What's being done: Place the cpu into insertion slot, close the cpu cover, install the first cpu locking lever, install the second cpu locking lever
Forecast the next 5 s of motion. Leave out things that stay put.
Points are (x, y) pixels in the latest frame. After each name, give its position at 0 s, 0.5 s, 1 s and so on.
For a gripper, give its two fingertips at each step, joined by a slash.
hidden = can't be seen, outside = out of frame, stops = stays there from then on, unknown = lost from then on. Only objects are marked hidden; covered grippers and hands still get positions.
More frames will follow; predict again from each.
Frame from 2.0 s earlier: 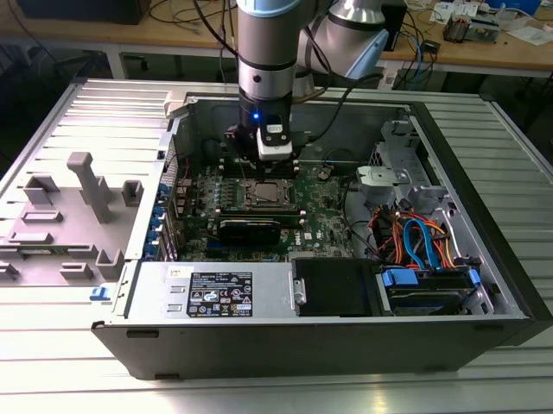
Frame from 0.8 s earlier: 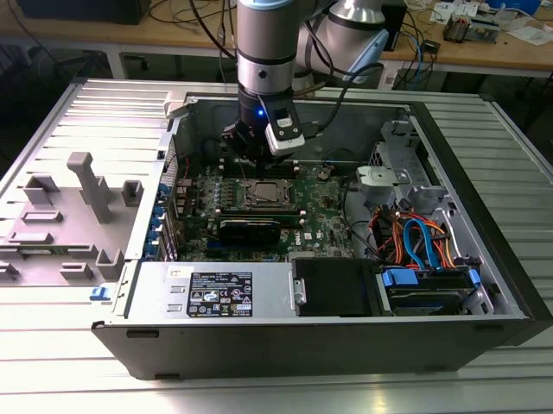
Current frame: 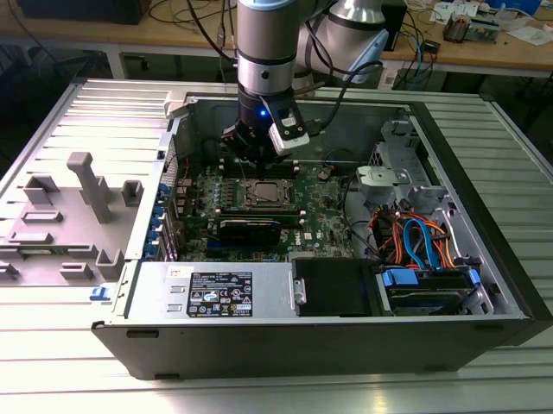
gripper: (261, 176)/(260, 176) (260, 176)/(259, 176) (259, 176)/(259, 176) (255, 176)/(254, 176) (251, 176)/(251, 176) (244, 176)/(244, 176) (242, 176)/(242, 176) (237, 175)/(237, 175) (236, 173)/(236, 173) stops

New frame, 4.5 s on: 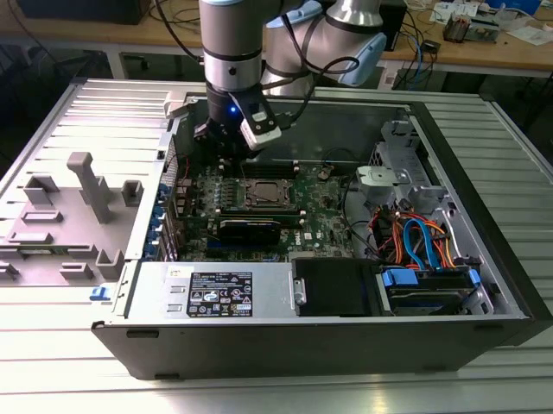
gripper: (236, 173)/(236, 173) (234, 172)/(234, 172) (233, 169)/(233, 169) (233, 166)/(233, 166) (233, 163)/(232, 163) (233, 161)/(233, 161) (233, 160)/(233, 160) stops

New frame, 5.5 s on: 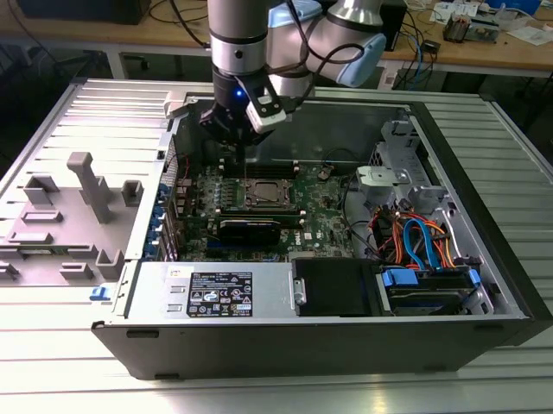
thin metal CPU locking lever: (245, 169) (250, 169) (259, 171) stops
gripper: (241, 160)/(241, 160) (246, 161)/(246, 161) (248, 162)/(248, 162) (250, 163)/(250, 163) (250, 163)/(250, 163) (250, 163)/(250, 163) (251, 163)/(251, 163) (253, 164)/(253, 164) (253, 167)/(253, 167) stops

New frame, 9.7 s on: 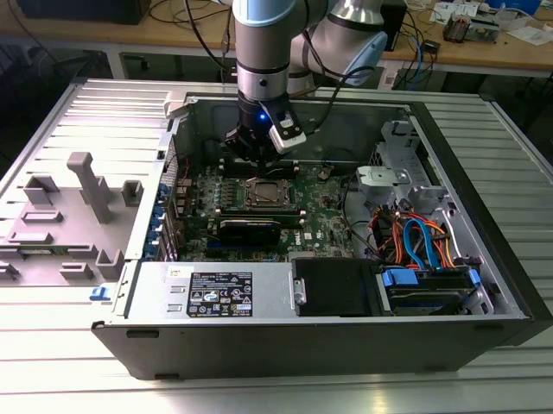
gripper: (262, 174)/(262, 174) (264, 175)/(264, 175) (266, 175)/(266, 175) (269, 175)/(269, 175) (271, 176)/(271, 176) (273, 176)/(273, 176) stops

